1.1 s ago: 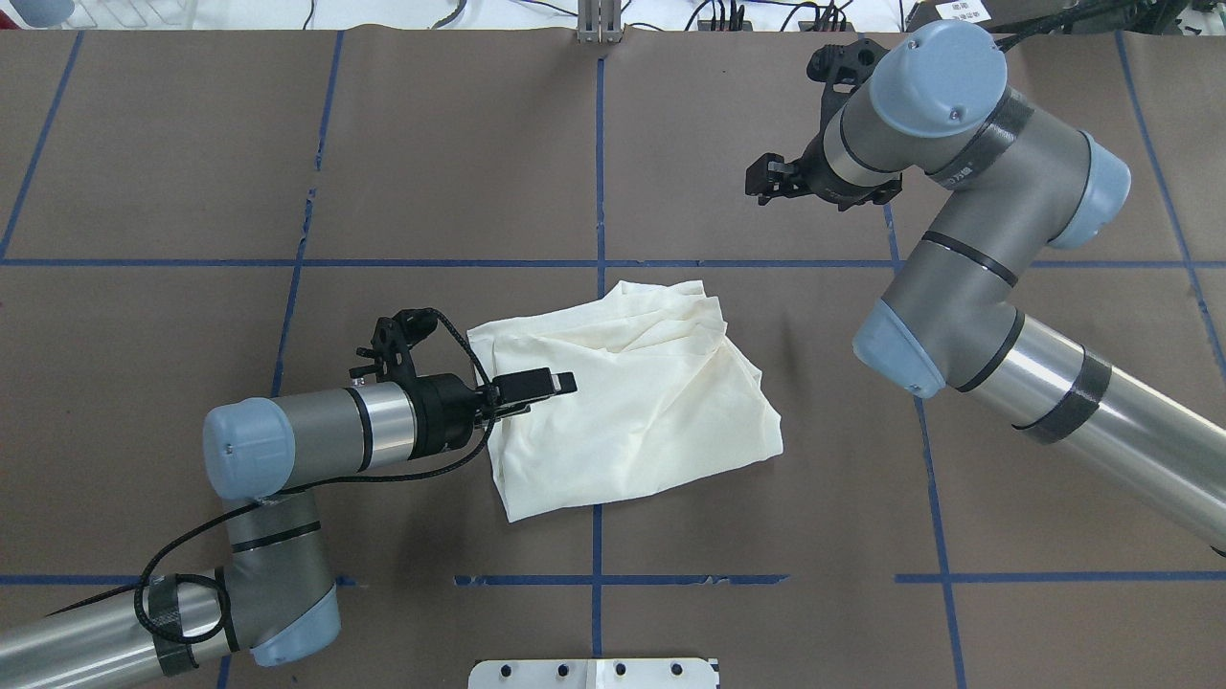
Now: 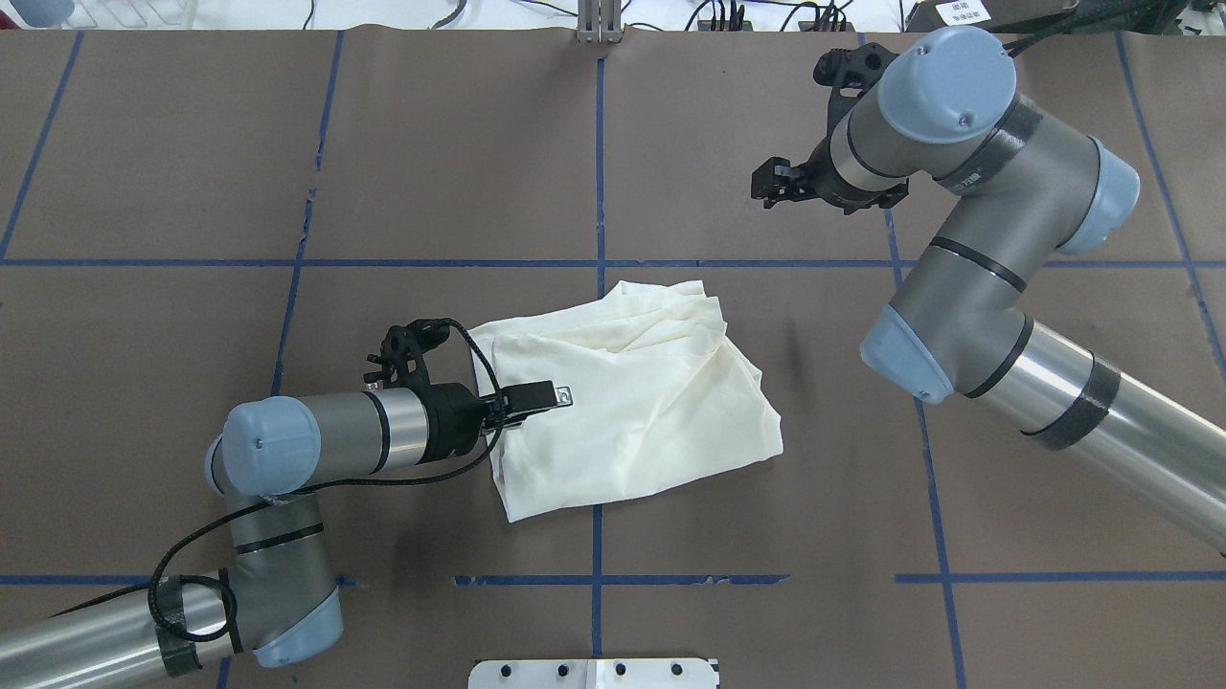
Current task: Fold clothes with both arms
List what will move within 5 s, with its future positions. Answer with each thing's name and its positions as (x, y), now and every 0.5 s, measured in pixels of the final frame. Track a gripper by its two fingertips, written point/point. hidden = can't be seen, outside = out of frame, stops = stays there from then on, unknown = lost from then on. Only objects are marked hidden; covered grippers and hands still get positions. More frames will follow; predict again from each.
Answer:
robot's left gripper: (523, 415)/(570, 397) (519, 418)/(571, 404) (492, 409)/(559, 405) (426, 362)/(500, 376) (348, 294)/(420, 321) (117, 205)/(183, 253) outside outside outside outside outside
robot's right gripper: (770, 202)/(843, 207) (771, 203)/(843, 208) (773, 205)/(846, 210) (800, 225)/(874, 225) (966, 238)/(1040, 226) (1215, 285)/outside outside outside outside outside outside

